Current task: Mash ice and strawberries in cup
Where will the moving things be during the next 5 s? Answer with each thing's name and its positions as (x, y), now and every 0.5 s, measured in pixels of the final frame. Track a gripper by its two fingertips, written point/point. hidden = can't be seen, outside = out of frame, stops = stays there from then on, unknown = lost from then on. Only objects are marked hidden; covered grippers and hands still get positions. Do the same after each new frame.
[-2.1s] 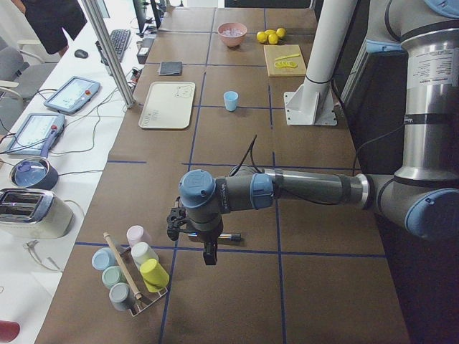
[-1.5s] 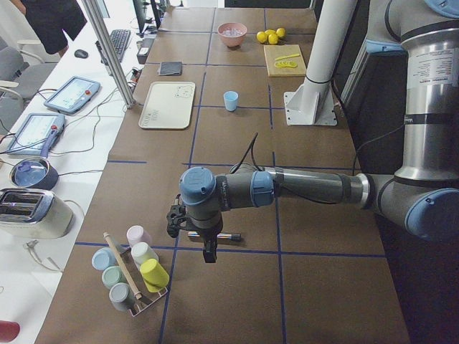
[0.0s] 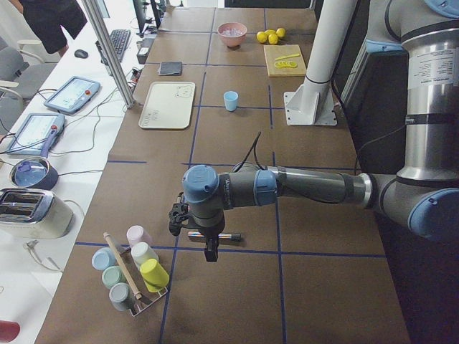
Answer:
robot's right gripper: (235, 7)/(234, 2) (234, 9)/(234, 4) (233, 19)/(236, 15) (233, 26)/(238, 21) (234, 30)/(239, 25) (235, 36)/(241, 30) (235, 38)/(240, 32) (235, 38)/(240, 33) stops

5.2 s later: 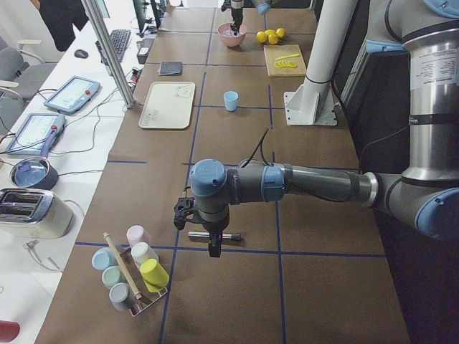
ice cube: (236, 34) (233, 33) (229, 33) (229, 44) (231, 70) (233, 90) (232, 93) hidden hidden hidden hidden
robot's left gripper: (217, 253)/(220, 226) (217, 253)/(220, 226) (217, 252)/(220, 225) (215, 249)/(218, 222) (212, 247)/(217, 221) (214, 247)/(218, 220) (214, 247)/(218, 220) (214, 246)/(218, 219) (217, 246)/(221, 220) (219, 246)/(223, 219) (222, 244)/(225, 218)
robot's right gripper: (236, 38)/(238, 36) (233, 35)/(235, 33) (228, 33)/(229, 32) (229, 45)/(230, 44) (233, 75)/(235, 74) (232, 93)/(234, 92) (232, 95)/(234, 94) (230, 95)/(235, 91) (226, 80)/(233, 75) (225, 52)/(227, 46) (225, 35)/(224, 29)

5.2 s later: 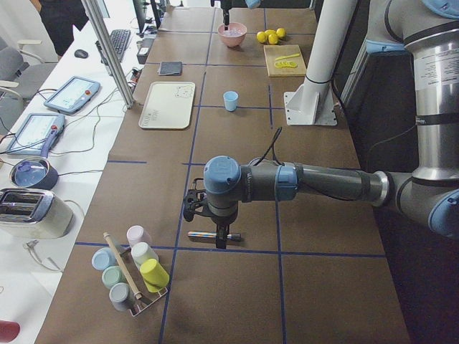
ice cube: (234, 33) (234, 33) (234, 33) (234, 33) (234, 33) (234, 32) (233, 31) (230, 38) (229, 53) (229, 70) (230, 86)
robot's right gripper: (226, 33)/(225, 27) (232, 33)/(230, 27) (234, 34)/(232, 27) (234, 35)/(233, 29) (235, 36)/(234, 31) (235, 36)/(234, 33) (234, 34)/(233, 32) (227, 33)/(227, 32) (225, 49)/(226, 49) (231, 77)/(233, 76) (230, 92)/(232, 91)

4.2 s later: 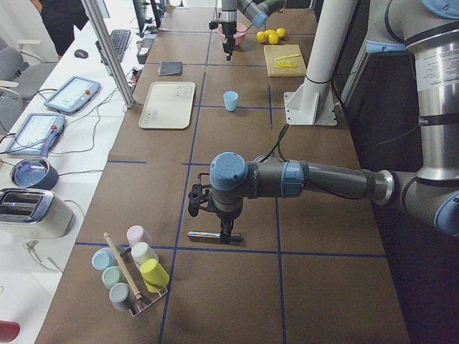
ice cube: (229, 59) (230, 76) (230, 92) hidden hidden hidden hidden hidden hidden hidden hidden
robot's right gripper: (228, 60)/(229, 60) (230, 85)/(232, 84) (231, 94)/(232, 93) (231, 96)/(234, 94) (229, 94)/(235, 88) (228, 71)/(232, 66) (228, 47)/(228, 41) (229, 34)/(226, 28) (231, 34)/(226, 28) stops

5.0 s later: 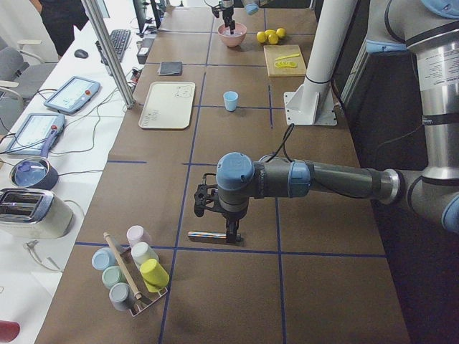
ice cube: (231, 33) (231, 33) (231, 33) (229, 32) (226, 31) (222, 34) (228, 54) (233, 75) (235, 89) (235, 92) hidden
robot's right gripper: (232, 37)/(227, 31) (232, 39)/(227, 33) (232, 39)/(229, 35) (231, 37)/(230, 36) (227, 33)/(225, 31) (223, 37)/(222, 36) (225, 55)/(226, 55) (233, 80)/(234, 78) (237, 90)/(237, 89) (234, 95)/(234, 93) (233, 96)/(235, 92)

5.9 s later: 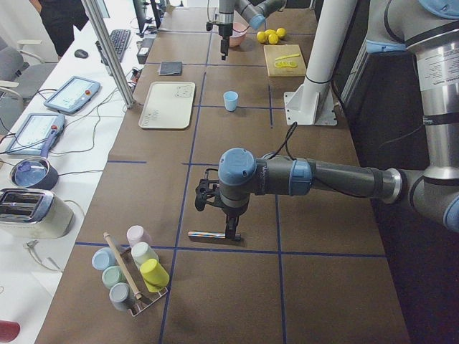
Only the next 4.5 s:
robot's left gripper: (231, 234)/(235, 208) (226, 221)/(231, 197) (229, 201)/(231, 180) (228, 194)/(229, 176) (228, 194)/(229, 177) (228, 197)/(229, 180) (229, 198)/(229, 181) (229, 198)/(230, 182) (230, 197)/(231, 182) (231, 194)/(232, 186)
robot's right gripper: (224, 63)/(226, 59) (224, 42)/(224, 37) (227, 28)/(225, 22) (227, 23)/(224, 17) stops

